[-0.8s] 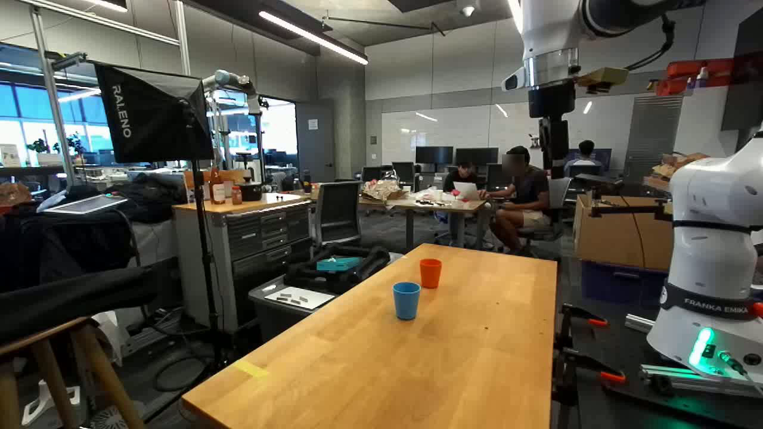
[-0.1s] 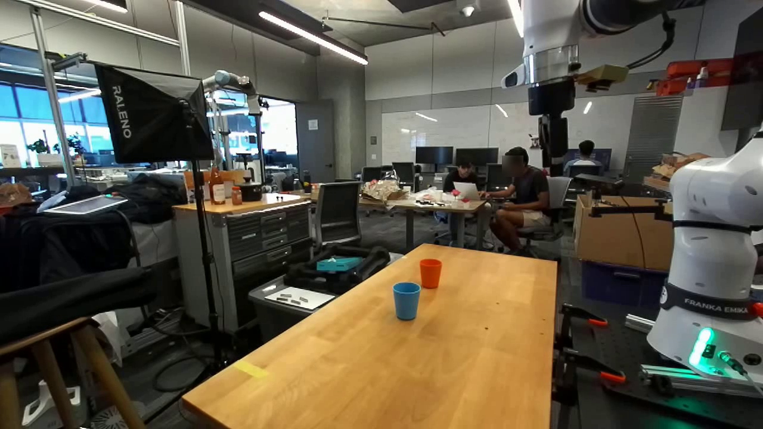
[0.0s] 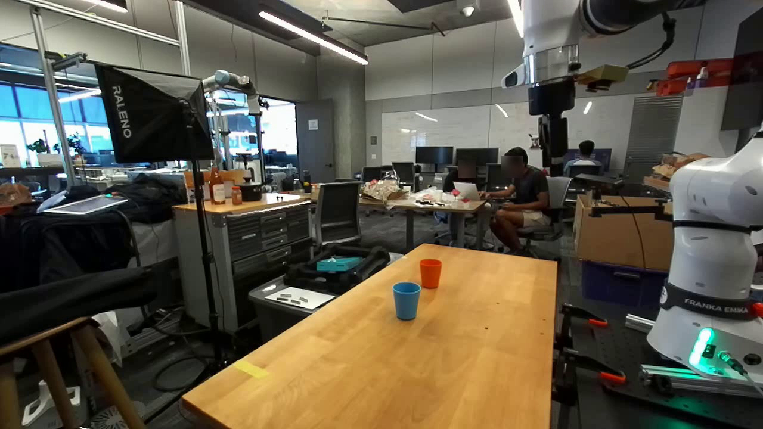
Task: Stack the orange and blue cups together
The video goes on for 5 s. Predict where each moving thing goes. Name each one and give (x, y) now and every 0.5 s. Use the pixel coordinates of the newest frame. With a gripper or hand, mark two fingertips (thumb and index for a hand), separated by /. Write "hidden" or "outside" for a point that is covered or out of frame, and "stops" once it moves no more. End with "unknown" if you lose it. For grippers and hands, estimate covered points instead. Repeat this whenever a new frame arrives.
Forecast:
blue plastic cup: (407, 300) (407, 300) (407, 300) (407, 300) (407, 300) (407, 300) (407, 300) (405, 299) (397, 280) (395, 256) (413, 250)
human hand with controller: outside (642, 209)/(635, 217) (601, 222)/(595, 229) (590, 237)/(584, 245) (588, 249)/(583, 259) (589, 258)/(585, 268) (590, 260)/(587, 271) (593, 254)/(589, 264) (605, 240)/(600, 248) (619, 233)/(612, 240) (622, 249)/(614, 255)
gripper: (547, 166)/(555, 176) (522, 171)/(525, 179) (464, 200)/(455, 204) (413, 242)/(399, 248) (401, 270)/(386, 278) (406, 282)/(392, 292) (408, 292)/(397, 301) (401, 298)/(399, 300) (394, 286)/(393, 286) (382, 235)/(381, 235) (407, 220)/(406, 221)

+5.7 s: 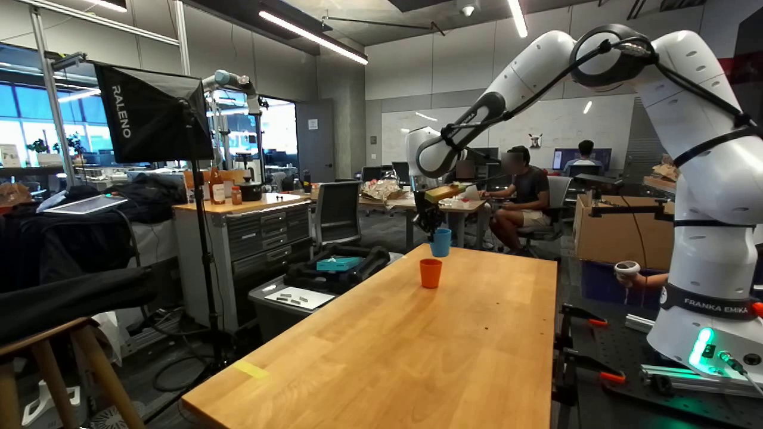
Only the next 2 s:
blue plastic cup: (440, 242) (434, 256) (429, 268) stops
human hand with controller: (627, 273)/(618, 278) (625, 266)/(616, 271) (623, 256)/(616, 262) (627, 229)/(620, 236) (629, 209)/(624, 217)
gripper: (433, 241)/(432, 241) (424, 244)/(423, 245) (426, 241)/(415, 244) (434, 227)/(413, 234) (425, 185)/(407, 188)

